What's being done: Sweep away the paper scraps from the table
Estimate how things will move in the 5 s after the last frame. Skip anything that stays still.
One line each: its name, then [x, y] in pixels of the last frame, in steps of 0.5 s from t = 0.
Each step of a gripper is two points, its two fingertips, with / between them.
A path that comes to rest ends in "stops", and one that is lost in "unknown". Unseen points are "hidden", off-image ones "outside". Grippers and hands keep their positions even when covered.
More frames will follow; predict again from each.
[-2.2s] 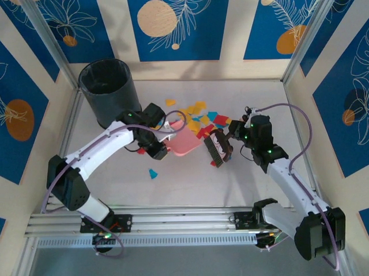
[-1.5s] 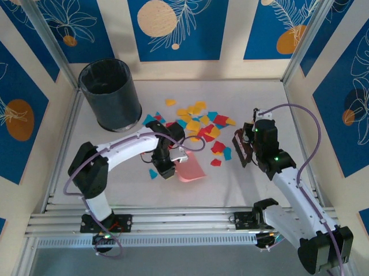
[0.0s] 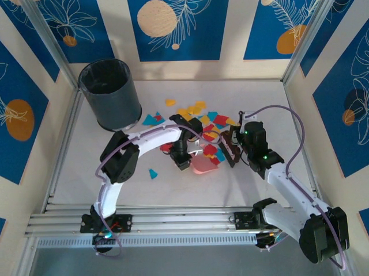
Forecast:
pink dustpan: [202, 159] [203, 158] [194, 158] [190, 155] [192, 154] [194, 152] stops
brown hand brush: [230, 148] [221, 150] [226, 146] [231, 139] [227, 135] [222, 137] [221, 137] [220, 138] [217, 136] [213, 144] [217, 143]
small red paper scrap: [214, 161] [205, 162] [196, 162] [191, 159] [193, 157] [195, 156] [195, 157] [194, 158] [194, 158] [194, 159] [196, 161]
blue paper scrap: [220, 155] [210, 158] [201, 157] [196, 154] [199, 152] [200, 151] [199, 152] stops
red paper scrap: [210, 150] [204, 151] [194, 152] [190, 148] [192, 147] [193, 146] [191, 148] [189, 149] [189, 150] [188, 150] [188, 153]
yellow paper scrap: [214, 133] [214, 133] [214, 133] [214, 133] [210, 134] [202, 136] [200, 138] [198, 140] [198, 140] [197, 139] [200, 138]
robot's left gripper: [180, 166]/[182, 169] [181, 166]/[183, 169] [171, 166]/[174, 169] [166, 164]/[169, 167] [170, 162]/[172, 165] [172, 161]/[175, 164] stops
robot's right gripper: [234, 126]/[239, 126] [227, 127]/[232, 127] [233, 124]/[238, 125] [237, 116]/[242, 116] [229, 112]/[234, 112] [218, 119]/[223, 118] [214, 125]/[219, 123] [220, 116]/[225, 115] [216, 114]/[220, 113] [211, 121]/[216, 120] [215, 119]/[219, 118]

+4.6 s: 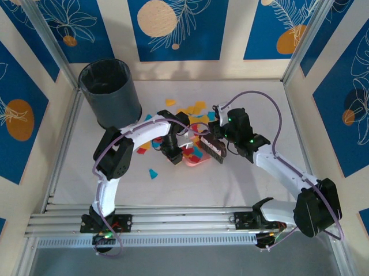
pink dustpan: [195, 152] [196, 154] [198, 156] [199, 156] [199, 156] [200, 156] [200, 156] [201, 156] [201, 149] [200, 138] [186, 115]
brown hand brush: [213, 147] [219, 142] [223, 140] [222, 144] [217, 148] [218, 149] [220, 149] [219, 149] [222, 149] [230, 150] [230, 150]
blue paper scrap: [197, 152] [199, 155] [200, 157] [201, 158] [202, 159] [206, 161] [209, 162] [209, 162] [210, 154] [210, 142] [196, 115]
red paper scrap: [187, 151] [188, 154] [190, 156] [191, 156] [193, 157] [195, 161] [197, 162] [198, 162] [198, 156] [198, 145] [186, 121]
blue paper scrap: hidden hidden [209, 145] [207, 146] [203, 150] [202, 153] [203, 154] [204, 154] [204, 146] [203, 134] [187, 111]
yellow paper scrap: [197, 139] [201, 138] [204, 137] [204, 136] [203, 135] [203, 135] [203, 136] [203, 136] hidden hidden hidden
robot's left gripper: [172, 161]/[175, 164] [174, 162]/[176, 165] [176, 165]/[178, 168] [176, 165]/[178, 168] [177, 165]/[180, 168] [177, 164]/[179, 167] [178, 165]/[180, 168] [179, 165]/[181, 168] [179, 162]/[181, 165] [179, 153]/[181, 156] [176, 133]/[179, 135]
robot's right gripper: [211, 123]/[215, 121] [217, 117]/[222, 116] [224, 119]/[229, 118] [221, 123]/[226, 122] [215, 125]/[220, 124] [218, 125]/[223, 124] [224, 127]/[229, 126] [221, 125]/[226, 125] [231, 122]/[236, 122] [239, 127]/[244, 128] [235, 129]/[240, 129]

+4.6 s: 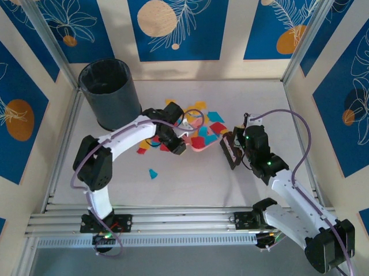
pink dustpan: [200, 136] [183, 110] [165, 84] [147, 61] [131, 58] [124, 57] [122, 56] [118, 52] [117, 52] [121, 55] [126, 60]
brown hand brush: [232, 150] [230, 150] [228, 151] [227, 151] [227, 151] [227, 151] [227, 151] [227, 151] [227, 151] [219, 152] [214, 149]
blue paper scrap: [210, 139] [192, 109] [173, 79] [154, 53] [133, 52] [123, 59] hidden hidden hidden hidden hidden
red paper scrap: [198, 143] [183, 116] [167, 89] [152, 66] [135, 63] [123, 68] hidden hidden hidden hidden hidden
blue paper scrap: [203, 132] [183, 106] [163, 80] [143, 60] [126, 64] [119, 67] hidden hidden hidden hidden hidden
robot's left gripper: [179, 148]/[182, 151] [174, 128]/[177, 130] [158, 101]/[162, 101] [146, 86]/[149, 85] [135, 84]/[137, 81] [135, 83]/[135, 79] [134, 78]/[133, 74] [131, 72]/[128, 68] [129, 70]/[126, 66] [133, 75]/[131, 71] [136, 87]/[138, 85]
robot's right gripper: [238, 127]/[243, 128] [235, 129]/[240, 129] [233, 129]/[238, 129] [232, 128]/[237, 128] [232, 128]/[237, 128] [232, 128]/[237, 128] [232, 128]/[237, 128] [233, 128]/[238, 128] [233, 128]/[238, 128] [224, 129]/[229, 129] [224, 125]/[228, 125]

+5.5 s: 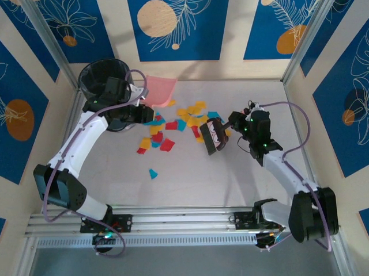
pink dustpan: [158, 92] [164, 103] [167, 109] [170, 113] [175, 120] [185, 143] [188, 164] [189, 169] [190, 170] [194, 167] [197, 163]
brown hand brush: [214, 135] [213, 123] [215, 121] [222, 129] [224, 138] [228, 134] [241, 130] [243, 129] [240, 129] [234, 134] [228, 139]
red paper scrap: hidden [219, 128] [219, 129] hidden hidden [225, 141] [225, 141] [225, 141] [225, 141] [221, 142] [214, 144]
blue paper scrap: [214, 117] hidden hidden hidden hidden hidden [225, 133] [225, 133] [225, 133] [221, 134] [215, 136]
yellow paper scrap: [202, 137] [202, 137] [202, 138] [207, 145] [210, 156] [211, 158] [211, 158] [211, 158] [211, 158] [211, 158] [207, 158]
yellow paper scrap: [225, 132] [225, 132] [226, 132] [229, 136] [232, 142] [232, 144] [232, 144] [232, 144] [232, 144] [229, 145] hidden
robot's left gripper: [150, 116]/[154, 117] [154, 128]/[158, 129] [154, 131]/[158, 132] [156, 133]/[160, 134] [159, 138]/[163, 139] [164, 156]/[167, 159] [165, 173]/[168, 176] [164, 178]/[166, 182] [166, 178]/[169, 181] [172, 174]/[174, 177] [175, 168]/[178, 171]
robot's right gripper: [232, 114]/[236, 116] [234, 104]/[236, 107] [236, 106]/[239, 110] [244, 116]/[247, 119] [247, 125]/[250, 129] [244, 116]/[248, 118] [248, 111]/[254, 111] [245, 112]/[250, 111] [239, 112]/[244, 111] [231, 116]/[236, 115] [226, 120]/[231, 119]

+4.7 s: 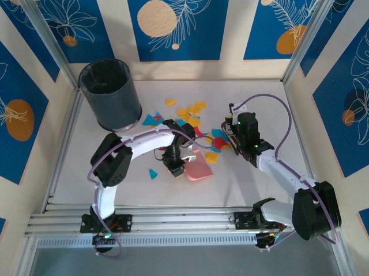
pink dustpan: [197, 166] [197, 162] [197, 158] [196, 155] [192, 155] [188, 154] [187, 153] [190, 151] [192, 150] [193, 150] [192, 144]
brown hand brush: [231, 136] [226, 141] [221, 146] [217, 148] [218, 140] [218, 133] [214, 130] [207, 135] [207, 142] [210, 144] [222, 143]
red paper scrap: [219, 143] [211, 145] [202, 148] [195, 151] [191, 150] [186, 150] [185, 149] [188, 147] [189, 147] [189, 148] [190, 141]
blue paper scrap: [219, 134] [212, 137] [206, 141] [200, 143] [199, 144] [199, 144] [198, 145] [198, 146] [198, 149] [197, 151] [199, 144]
yellow paper scrap: [211, 158] [205, 159] [199, 160] [194, 160] [190, 160] [186, 160] [184, 158] [187, 156] [189, 155] [190, 156] [191, 150]
robot's left gripper: [173, 173]/[176, 176] [176, 166]/[179, 169] [177, 163]/[180, 166] [172, 166]/[175, 169] [164, 167]/[167, 170] [164, 167]/[167, 169] [166, 164]/[169, 167] [169, 163]/[172, 165] [172, 162]/[175, 164] [173, 162]/[176, 164] [173, 158]/[176, 160]
robot's right gripper: [229, 117]/[234, 116] [223, 121]/[228, 120] [214, 126]/[219, 125] [216, 126]/[221, 125] [227, 113]/[232, 112] [225, 108]/[230, 107] [212, 111]/[217, 110] [204, 116]/[209, 114] [203, 121]/[208, 120] [209, 122]/[214, 121] [224, 120]/[229, 119]

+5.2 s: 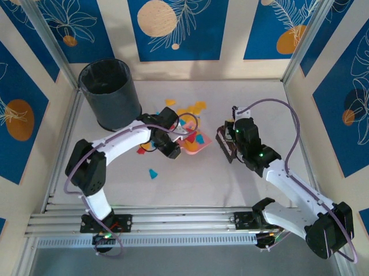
pink dustpan: [193, 139] [189, 117] [167, 86] [150, 74] [133, 63] [122, 57] [118, 56] [117, 55] [115, 53] stops
red paper scrap: [190, 136] [184, 115] [162, 86] [145, 77] [128, 68] [116, 65] hidden hidden hidden hidden hidden
blue paper scrap: [199, 139] [195, 117] [172, 83] [152, 71] [133, 59] [120, 56] [116, 57] hidden hidden hidden hidden
yellow paper scrap: [191, 145] [187, 126] [168, 94] [152, 81] [135, 68] [123, 64] [113, 67] hidden hidden hidden hidden
robot's left gripper: [173, 153]/[177, 156] [170, 136]/[174, 138] [156, 110]/[160, 111] [140, 91]/[144, 91] [135, 86]/[137, 83] [132, 82]/[133, 79] [128, 78]/[128, 74] [129, 76]/[128, 73] [128, 73]/[126, 69] [125, 70]/[121, 66] [127, 73]/[124, 69]

